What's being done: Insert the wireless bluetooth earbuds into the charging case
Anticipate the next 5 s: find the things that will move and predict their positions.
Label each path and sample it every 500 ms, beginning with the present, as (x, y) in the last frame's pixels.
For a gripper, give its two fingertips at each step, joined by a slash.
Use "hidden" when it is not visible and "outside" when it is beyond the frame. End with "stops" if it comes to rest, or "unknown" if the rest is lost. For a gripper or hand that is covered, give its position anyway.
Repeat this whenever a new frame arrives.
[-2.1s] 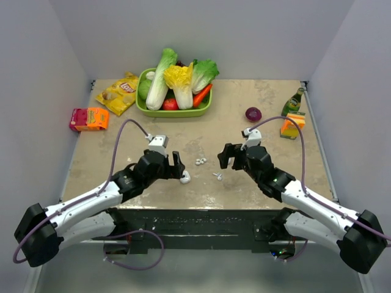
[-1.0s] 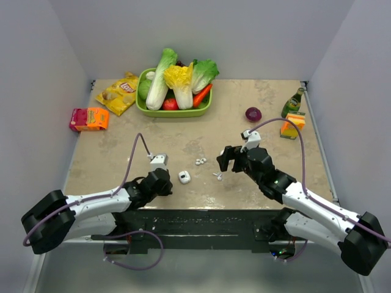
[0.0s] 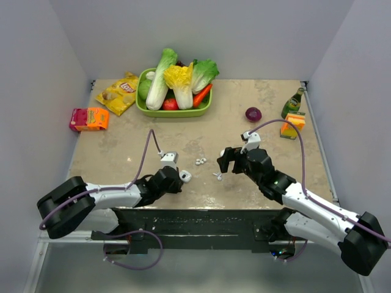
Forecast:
robot's left gripper: (182, 182)/(182, 182) (179, 183)/(179, 183) (176, 186)/(176, 186) (186, 184)/(186, 184) (188, 182)/(188, 182) (174, 177)/(185, 179) (168, 173)/(188, 176) (172, 173)/(193, 175) (175, 176)/(194, 178) (176, 176)/(191, 177) (177, 174)/(193, 175)

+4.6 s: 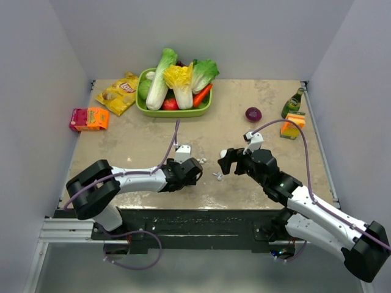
robot's left gripper: (176, 175)/(192, 176) (177, 174)/(193, 175) (176, 174)/(191, 175) (176, 175)/(192, 176) (177, 176)/(192, 177) (177, 177)/(189, 178) (186, 160)/(196, 167) (190, 167)/(197, 178) (191, 162)/(199, 174) stops
robot's right gripper: (219, 161)/(237, 156) (219, 161)/(237, 156) (218, 161)/(237, 156) (218, 160)/(237, 156) (218, 160)/(237, 156) (218, 160)/(237, 156) (212, 145)/(230, 140) (212, 147)/(232, 139) (196, 166)/(211, 154) stops

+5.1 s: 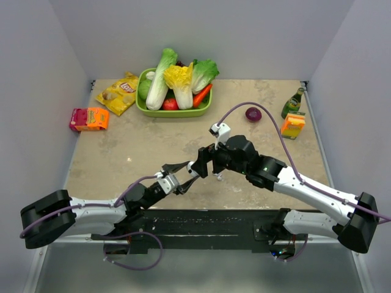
white charging case: (193, 168) (193, 168) (192, 167) (192, 168) (191, 168) (191, 168) (193, 167) (195, 166) (201, 161) (199, 170) (201, 175)
robot's left gripper: (191, 163)/(199, 174) (190, 163)/(198, 175) (189, 162)/(197, 174) (188, 162)/(196, 174) (187, 162)/(196, 174) (187, 162)/(196, 174) (187, 163)/(196, 174) (185, 156)/(201, 174) (187, 157)/(202, 175) (197, 168)/(203, 189) (204, 171)/(207, 188)
robot's right gripper: (193, 166)/(209, 156) (196, 161)/(213, 153) (197, 162)/(211, 154) (193, 161)/(202, 156) (192, 162)/(198, 158) (192, 162)/(196, 160) (195, 162)/(196, 161) (198, 159)/(200, 158) (204, 154)/(206, 152) (200, 163)/(201, 160) (201, 168)/(202, 166)

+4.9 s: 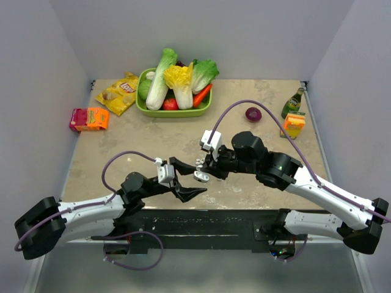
robot's left gripper: (203, 170)/(207, 188) (205, 174)/(207, 188) (205, 175)/(207, 185) (206, 177)/(207, 184) (205, 174)/(206, 185) (205, 177)/(206, 183) (205, 176)/(206, 185) (204, 174)/(206, 186) (203, 171)/(205, 188) (204, 178)/(205, 184) (204, 177)/(205, 183)
robot's right gripper: (201, 168)/(202, 166) (200, 169)/(201, 167) (200, 169)/(201, 167) (199, 170)/(200, 168) (199, 170)/(200, 168) (198, 170)/(199, 167) (198, 170)/(199, 168) (198, 170)/(199, 168) (197, 170)/(198, 168) (197, 170)/(198, 168) (193, 173)/(198, 162)

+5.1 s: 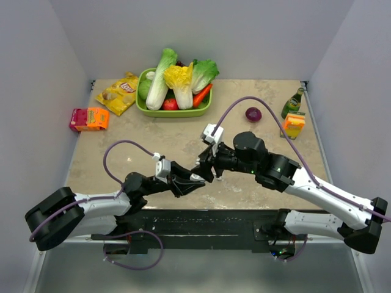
white charging case: (197, 176) (187, 175) (189, 172) (176, 169) (169, 167) (170, 167) (171, 167) (172, 168) (175, 169) stops
robot's left gripper: (204, 177)/(205, 183) (193, 176)/(194, 182) (194, 174)/(196, 179) (179, 167)/(181, 173) (177, 166)/(178, 173) (179, 167)/(180, 173) (180, 167)/(182, 173) (181, 168)/(182, 174) (183, 169)/(185, 175) stops
robot's right gripper: (191, 170)/(198, 157) (209, 165)/(227, 154) (221, 165)/(224, 164) (226, 176)/(226, 176) (221, 178)/(221, 178) (216, 179)/(216, 179) (210, 177)/(213, 177) (205, 173)/(214, 169) (206, 177)/(213, 173) stops

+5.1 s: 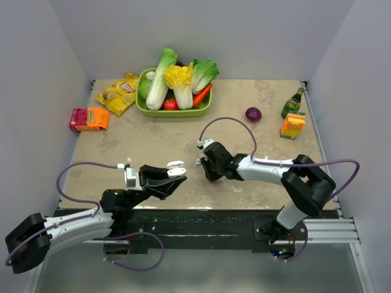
white charging case: (176, 169) (176, 169) (176, 169) (176, 169) (177, 170) (177, 170) (177, 170) (178, 170) (180, 168) (188, 163) (196, 154)
robot's left gripper: (184, 170)/(186, 176) (184, 170)/(186, 176) (184, 170)/(186, 176) (184, 170)/(186, 176) (184, 170)/(186, 176) (184, 170)/(186, 176) (185, 170)/(186, 176) (185, 170)/(187, 177) (186, 168)/(188, 174) (192, 164)/(195, 170) (206, 153)/(209, 159)
robot's right gripper: (207, 176)/(210, 174) (205, 177)/(212, 173) (205, 178)/(212, 173) (203, 179)/(210, 174) (204, 178)/(210, 174) (204, 178)/(210, 174) (204, 178)/(209, 175) (206, 178)/(208, 176) (201, 154)/(204, 153) (209, 143)/(212, 140) (212, 149)/(213, 145)

